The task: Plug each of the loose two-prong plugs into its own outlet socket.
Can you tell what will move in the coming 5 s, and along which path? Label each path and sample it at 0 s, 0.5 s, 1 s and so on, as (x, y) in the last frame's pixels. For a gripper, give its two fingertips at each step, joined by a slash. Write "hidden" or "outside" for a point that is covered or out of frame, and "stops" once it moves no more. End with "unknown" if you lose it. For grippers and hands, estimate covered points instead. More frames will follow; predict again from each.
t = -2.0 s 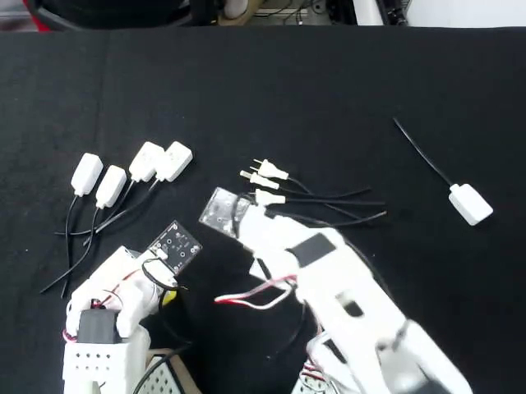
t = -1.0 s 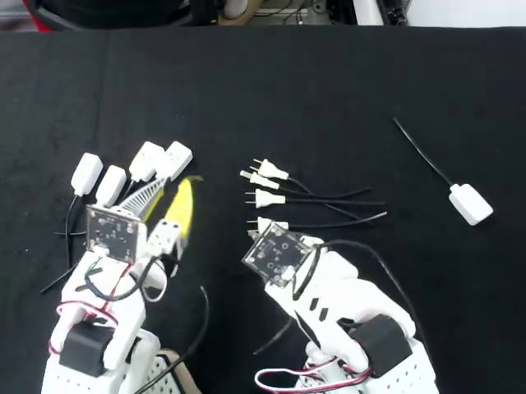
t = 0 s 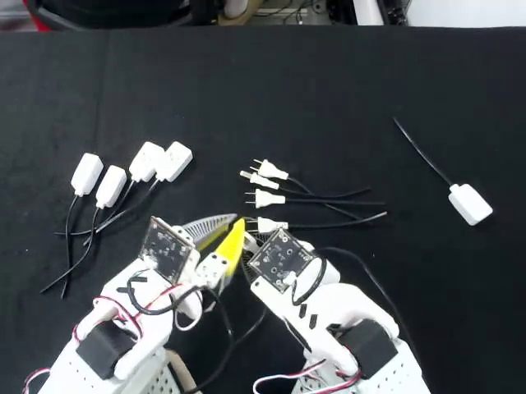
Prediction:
white two-prong plug with black cord: (254, 249) (258, 250) (263, 255) (268, 254) (274, 271) (281, 287) hidden hidden hidden hidden hidden
left gripper: (237, 215)/(244, 218) (247, 224)/(255, 229) (250, 217)/(256, 221) (252, 220)/(258, 224) (216, 213)/(222, 216) (180, 207)/(187, 208) (163, 203)/(169, 204) stops
right gripper: (243, 243)/(253, 236) (248, 246)/(258, 238) (252, 251)/(261, 243) (257, 250)/(266, 242) (264, 266)/(274, 258) (271, 281)/(282, 274) (279, 295)/(291, 286) (281, 302)/(297, 289) (286, 297)/(306, 283) (295, 286)/(317, 274) (301, 280)/(321, 270)

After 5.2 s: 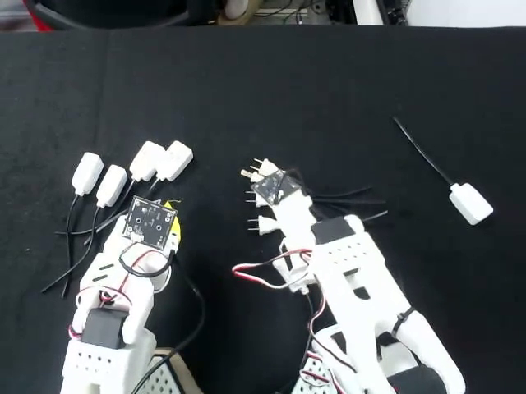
white two-prong plug with black cord: hidden hidden hidden hidden hidden (245, 273) (228, 248) (221, 254) (227, 261) (234, 264) hidden
left gripper: (162, 201)/(168, 202) (162, 201)/(168, 202) (165, 204)/(172, 205) (167, 205)/(173, 206) (163, 204)/(170, 205) (146, 202)/(153, 201) (175, 208)/(181, 208) (194, 214)/(201, 215) (204, 216)/(210, 218) (211, 217)/(217, 218) (212, 216)/(217, 217)
right gripper: (302, 279)/(321, 269) (303, 280)/(317, 273) (303, 280)/(315, 274) (302, 281)/(314, 275) (277, 259)/(288, 252) (240, 259)/(249, 251) (218, 245)/(227, 236) (211, 251)/(220, 243) (216, 256)/(225, 248) (224, 258)/(233, 249) (247, 250)/(256, 243)

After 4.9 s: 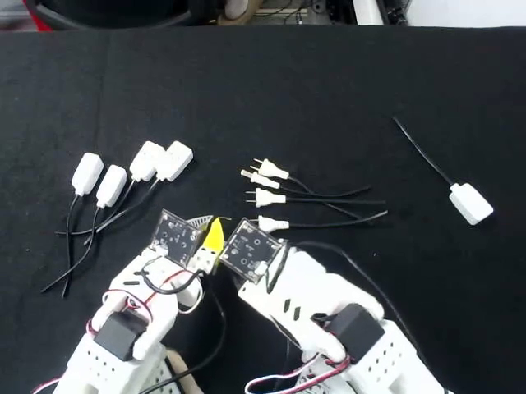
white two-prong plug with black cord: hidden hidden hidden (519, 231) (515, 218) (501, 207) (490, 199) (495, 200) (498, 203) stops
left gripper: (213, 216)/(219, 218) (207, 215)/(213, 217) (201, 214)/(207, 216) stops
right gripper: (229, 254)/(238, 245) (316, 235)/(326, 231) (402, 216)/(413, 217) (502, 220)/(507, 228) (516, 214)/(522, 224) (502, 206)/(510, 215) (491, 200)/(500, 208) (495, 201)/(504, 209) (496, 204)/(505, 212) stops

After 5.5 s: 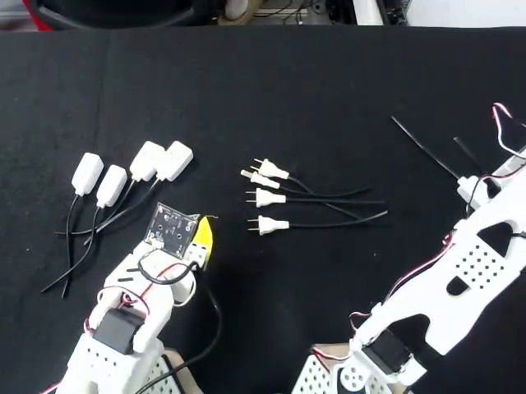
white two-prong plug with black cord: (501, 204) (496, 207) (491, 210) (475, 227) (472, 231) stops
left gripper: (200, 214)/(206, 216) (200, 214)/(206, 216) (200, 214)/(206, 216) (200, 214)/(206, 216) (200, 214)/(206, 216) (201, 214)/(206, 216) (187, 212)/(193, 213) (116, 221)/(123, 222) (74, 271)/(80, 271) (85, 283)/(91, 283) (85, 283)/(91, 283)
right gripper: (499, 204)/(508, 213) (494, 205)/(503, 213) (490, 205)/(498, 214) (478, 217)/(487, 226) (473, 217)/(489, 230) (485, 212)/(504, 229) (495, 196)/(514, 215) (414, 163)/(435, 178) (293, 185)/(308, 206) (276, 209)/(288, 233) (268, 213)/(274, 232)

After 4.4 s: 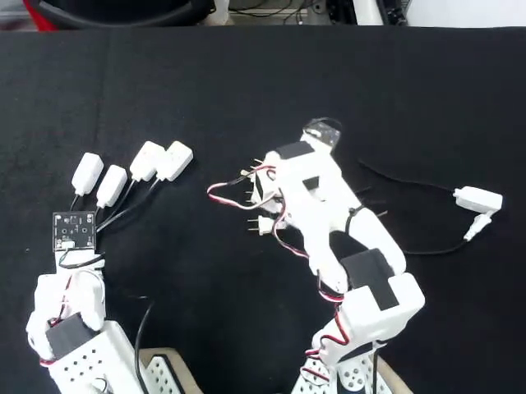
white two-prong plug with black cord: (281, 225) (278, 224) (273, 222) (273, 228) (278, 229) (282, 227) (256, 242) hidden hidden (253, 242) (251, 239)
right gripper: (278, 208)/(291, 233) (270, 213)/(277, 235) (263, 219)/(270, 230) (265, 230)/(276, 235) (273, 235)/(285, 233) (279, 236)/(290, 230) (258, 251)/(266, 241) (257, 254)/(270, 240) (257, 254)/(269, 240) (257, 253)/(266, 241) (254, 249)/(262, 239)

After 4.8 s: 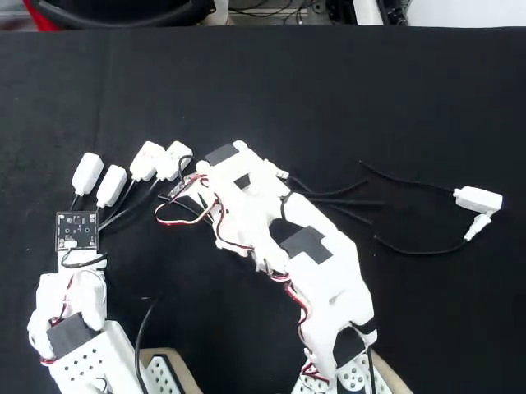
white two-prong plug with black cord: (251, 243) (251, 233) (253, 192) (253, 175) (226, 201) (217, 228) (252, 205) (279, 175) stops
left gripper: (85, 283)/(92, 283) (85, 283)/(92, 283) (82, 257)/(89, 257) (166, 206)/(173, 207) (190, 189)/(197, 191) (183, 184)/(190, 185) (156, 188)/(164, 188) (122, 168)/(133, 168) (90, 155)/(111, 154) (78, 163)/(100, 163) (66, 171)/(89, 173)
right gripper: (256, 252)/(263, 242) (253, 244)/(262, 235) (250, 203)/(261, 197) (236, 183)/(249, 175) (207, 207)/(221, 199) (193, 226)/(205, 218) (230, 199)/(242, 191) (268, 176)/(279, 170) stops

